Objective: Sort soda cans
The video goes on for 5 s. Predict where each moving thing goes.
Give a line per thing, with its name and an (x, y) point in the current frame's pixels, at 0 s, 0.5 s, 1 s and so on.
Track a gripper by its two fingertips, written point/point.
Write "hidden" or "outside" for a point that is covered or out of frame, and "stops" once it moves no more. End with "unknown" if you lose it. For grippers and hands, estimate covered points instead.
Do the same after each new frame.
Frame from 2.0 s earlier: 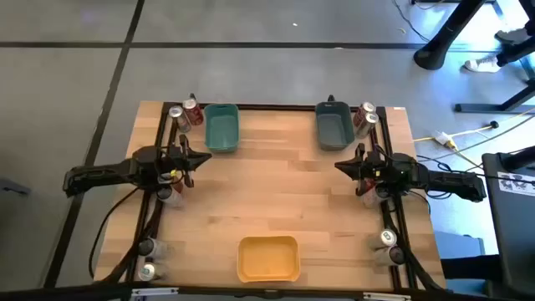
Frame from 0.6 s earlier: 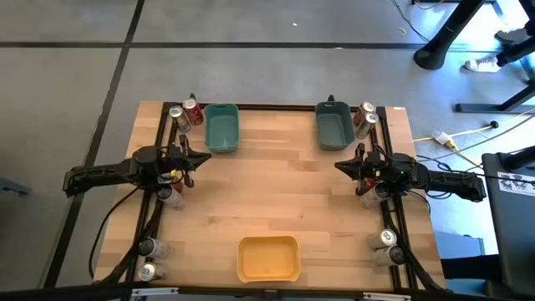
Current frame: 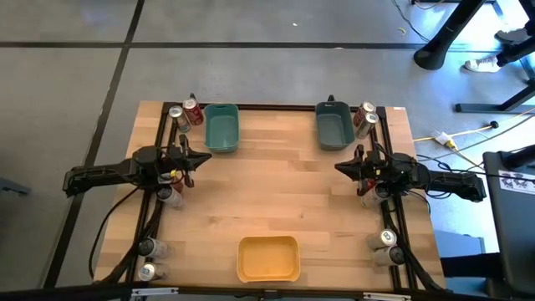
robot's left gripper: (211, 156)/(212, 156) (211, 155)/(211, 156) (208, 149)/(208, 150) (205, 142)/(205, 142) stops
robot's right gripper: (335, 167)/(335, 166) (335, 167)/(335, 166) (351, 137)/(352, 136) (365, 115)/(366, 115) (365, 103)/(367, 103) (367, 106)/(370, 105) (361, 116)/(378, 106) (359, 114)/(378, 105) (364, 119)/(382, 111) (364, 122)/(381, 114) (359, 127)/(376, 119)

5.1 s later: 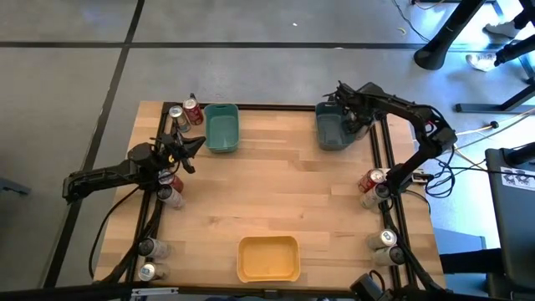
silver soda can: (364, 126) (360, 126) (360, 125) (353, 116) (343, 104) (331, 106) (331, 111) stops
robot's right gripper: (359, 130)/(375, 121) (353, 131)/(369, 123) (358, 130)/(369, 124) (361, 120)/(372, 114) (343, 106)/(355, 101) (331, 111)/(342, 107) (333, 115)/(343, 110) (331, 115)/(343, 109) (332, 113)/(346, 106) (341, 114)/(355, 105) (340, 149)/(353, 137)

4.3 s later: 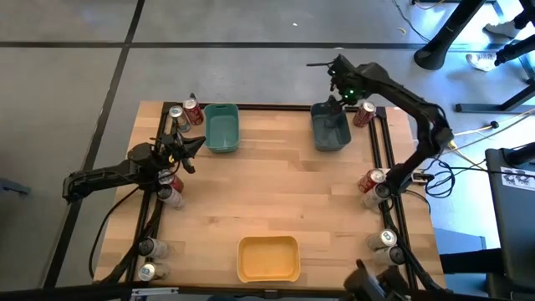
robot's right gripper: (338, 108)/(352, 99) (343, 132)/(357, 121) (338, 176)/(351, 162) (350, 211)/(363, 197) (363, 229)/(378, 216) (376, 236)/(392, 224) (381, 240)/(398, 230) (374, 247)/(389, 236) (375, 244)/(385, 236) (358, 228)/(366, 218) (340, 190)/(347, 180)

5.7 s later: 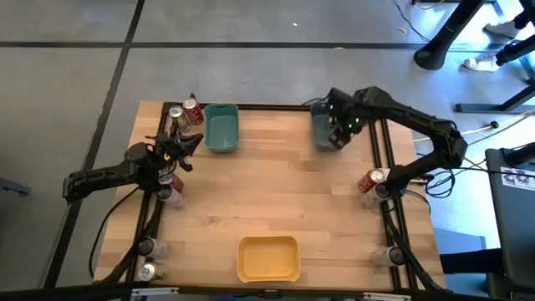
robot's left gripper: (202, 135)/(203, 135) (202, 135)/(202, 135) (202, 135)/(202, 135) (202, 135)/(202, 135) (202, 135)/(202, 135) (202, 135)/(202, 135) (196, 126)/(199, 131) (193, 103)/(206, 113) (192, 91)/(206, 102) (186, 91)/(201, 101) (188, 102)/(201, 114)
robot's right gripper: (342, 136)/(351, 128) (339, 127)/(348, 120) (336, 127)/(345, 121) (336, 131)/(345, 125) (334, 130)/(347, 121) (340, 125)/(354, 116) (334, 118)/(348, 106) (324, 119)/(337, 106) (323, 126)/(335, 112) (322, 130)/(334, 116) (322, 131)/(333, 117)

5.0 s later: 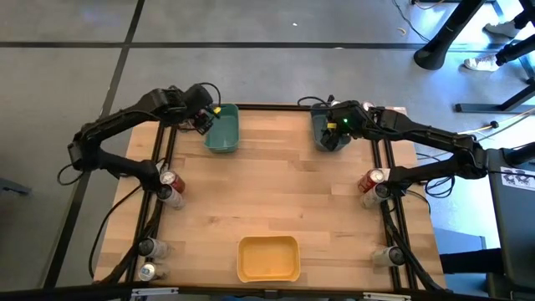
robot's left gripper: (188, 102)/(201, 114) (172, 110)/(185, 120) (169, 107)/(183, 117) (170, 105)/(184, 114) (170, 107)/(183, 116) (172, 110)/(185, 119) (173, 116)/(184, 125) (176, 116)/(187, 126) (178, 118)/(189, 128) (181, 121)/(192, 132) (183, 119)/(194, 129)

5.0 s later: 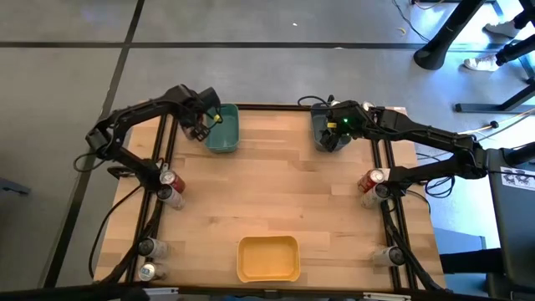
silver soda can: (187, 126) (186, 126) (186, 126) (189, 120) (192, 114) (204, 116) (233, 134) (262, 152) (282, 165) (284, 165) (280, 171)
robot's left gripper: (183, 119)/(194, 130) (176, 114)/(188, 123) (176, 115)/(189, 123) (181, 122)/(192, 131) (184, 119)/(193, 127) (198, 105)/(207, 114) (248, 130)/(252, 141) (266, 153)/(267, 164) (277, 153)/(278, 165) (286, 155)/(287, 167) (284, 159)/(285, 171)
robot's right gripper: (321, 131)/(332, 118) (321, 131)/(332, 118) (321, 131)/(332, 118) (321, 132)/(332, 119) (321, 138)/(333, 126) (313, 137)/(323, 124) (301, 162)/(307, 146) (293, 169)/(293, 169) stops

